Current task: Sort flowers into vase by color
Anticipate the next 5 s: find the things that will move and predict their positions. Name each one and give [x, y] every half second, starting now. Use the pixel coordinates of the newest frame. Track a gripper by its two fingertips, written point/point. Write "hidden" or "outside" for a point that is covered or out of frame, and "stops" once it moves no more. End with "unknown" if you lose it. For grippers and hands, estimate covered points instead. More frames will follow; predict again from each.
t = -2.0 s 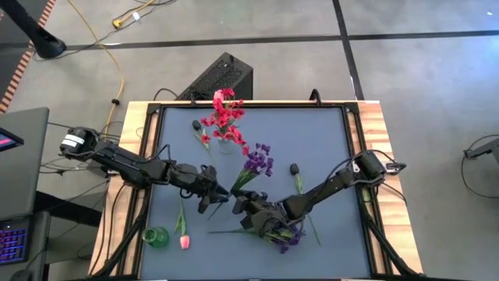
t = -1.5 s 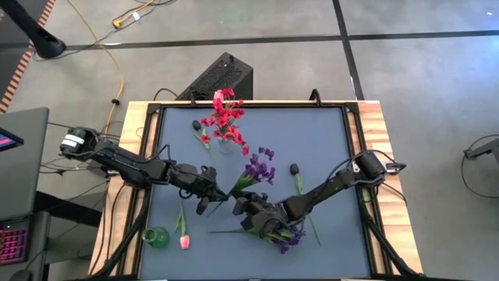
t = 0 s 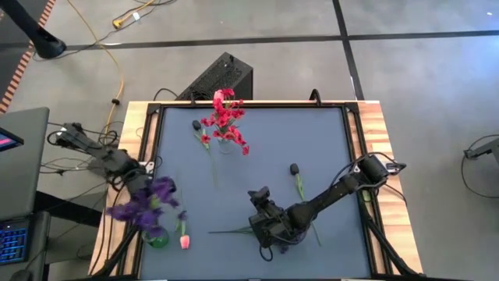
purple iris bunch: [146, 209] [141, 222] [139, 236] [149, 241] [141, 238] stops
robot's left gripper: [155, 225]/[155, 225] [148, 233]/[148, 233] [149, 238]/[149, 238] [152, 238]/[149, 239] [154, 230]/[148, 233] [162, 209]/[157, 213] [174, 182]/[172, 187] [187, 178]/[186, 187] [195, 187]/[193, 196] [192, 202]/[187, 210] [184, 200]/[177, 205]

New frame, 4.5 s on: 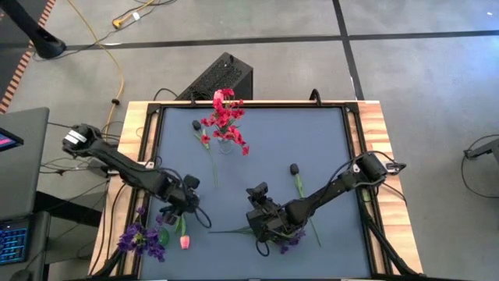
pink tulip: [182, 220] [182, 220] [186, 216] [191, 212] [191, 188] [170, 140] [161, 117] [181, 118] [191, 118] [196, 119] [198, 121]
robot's left gripper: [192, 202]/[187, 210] [184, 200]/[177, 205] [182, 199]/[177, 202] [179, 194]/[179, 194] [196, 180]/[196, 180] [177, 135]/[177, 135] [181, 119]/[181, 119] [199, 124]/[199, 124] [207, 123]/[207, 123] [208, 124]/[208, 124] [209, 126]/[209, 126]
robot's right gripper: [249, 196]/[247, 189] [249, 198]/[247, 190] [249, 200]/[248, 192] [250, 201]/[248, 193] [252, 203]/[252, 195] stops

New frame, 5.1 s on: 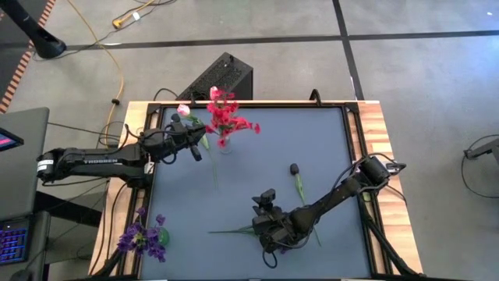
pink tulip: [198, 122] [199, 123] [200, 123] [207, 126] [211, 128] stops
red flower bunch: [227, 122] [218, 124] [213, 125] [219, 124] [221, 122] [223, 123] stops
robot's left gripper: [209, 127]/[209, 127] [209, 130]/[209, 130] [209, 130]/[209, 130] [215, 132]/[215, 132] [218, 133]/[218, 133] [220, 136]/[220, 136] [217, 136]/[220, 142] [211, 149]/[213, 158] [213, 180]/[211, 190] [224, 209]/[219, 221] [236, 220]/[233, 231]
robot's right gripper: [253, 206]/[253, 197] [253, 206]/[253, 197] [253, 206]/[253, 197] [255, 205]/[254, 196] [256, 198]/[258, 187] [260, 193]/[263, 182] [265, 195]/[268, 183] [267, 206]/[269, 194] [269, 214]/[272, 202] [272, 223]/[275, 211] [272, 222]/[275, 211]

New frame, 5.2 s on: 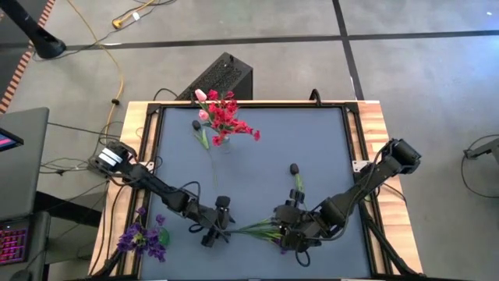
purple iris bunch: [271, 233] [272, 232] [274, 231] [283, 206] [268, 170] [264, 204] [262, 207] [258, 219] [256, 219] [255, 218] [258, 211]
robot's left gripper: [235, 223]/[231, 234] [229, 224]/[226, 233] [230, 225]/[230, 225] [238, 199]/[238, 199] [227, 175]/[227, 175] [225, 194]/[225, 194] [222, 201]/[222, 201] [221, 202]/[221, 202] [222, 201]/[222, 201] stops
robot's right gripper: [272, 223]/[275, 211] [274, 221]/[277, 210] [274, 220]/[277, 209] [284, 216]/[288, 204] [279, 235]/[282, 224] [256, 214]/[260, 205] [239, 202]/[239, 192] [238, 202]/[238, 191] [232, 203]/[231, 192] [229, 209]/[227, 198] [228, 203]/[228, 203]

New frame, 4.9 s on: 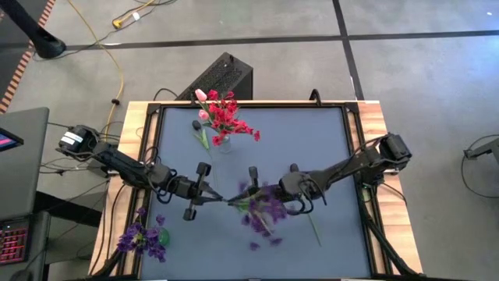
purple iris bunch: [257, 212] [260, 210] [237, 224] [205, 232] [197, 235] [200, 240] [197, 232] [189, 214] [189, 214] [185, 213] [162, 190]
robot's left gripper: [222, 199]/[222, 200] [218, 181]/[217, 191] [204, 164]/[205, 173] [201, 166]/[202, 175] [201, 164]/[202, 173] [196, 166]/[196, 175] [181, 197]/[175, 207] [187, 205]/[181, 214] [186, 208]/[183, 213] [187, 208]/[186, 208] [180, 193]/[180, 193]
robot's right gripper: [228, 204]/[228, 202] [230, 210]/[230, 208] [207, 230]/[207, 229] [175, 233]/[175, 231] [172, 233]/[171, 231] [180, 229]/[180, 228] [189, 228]/[188, 227] [180, 206]/[180, 205] [181, 207]/[181, 205] [182, 210]/[181, 206] [195, 213]/[190, 194]

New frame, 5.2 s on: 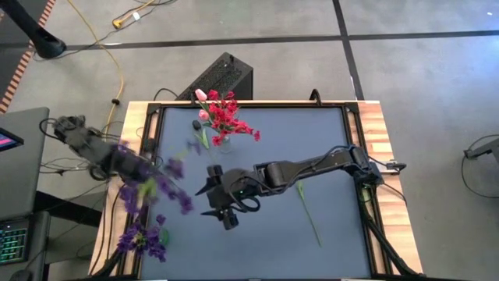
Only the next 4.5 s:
purple iris bunch: [153, 181] [81, 166] [75, 183] [75, 198] [90, 209] [105, 220] [116, 223] [118, 226] [123, 222] [128, 218]
robot's left gripper: [169, 181]/[169, 181] [124, 188]/[124, 189] [124, 215]/[124, 215] [121, 225]/[121, 226] [131, 232]/[130, 232] [139, 235]/[138, 235] [144, 235]/[143, 235] stops
robot's right gripper: [202, 214]/[197, 195] [209, 224]/[203, 205] [217, 238]/[212, 219] [218, 239]/[214, 220] [219, 240]/[214, 221] [219, 241]/[214, 222] [219, 243]/[215, 224] [197, 259]/[187, 237] [184, 240]/[173, 219] [180, 239]/[169, 219]

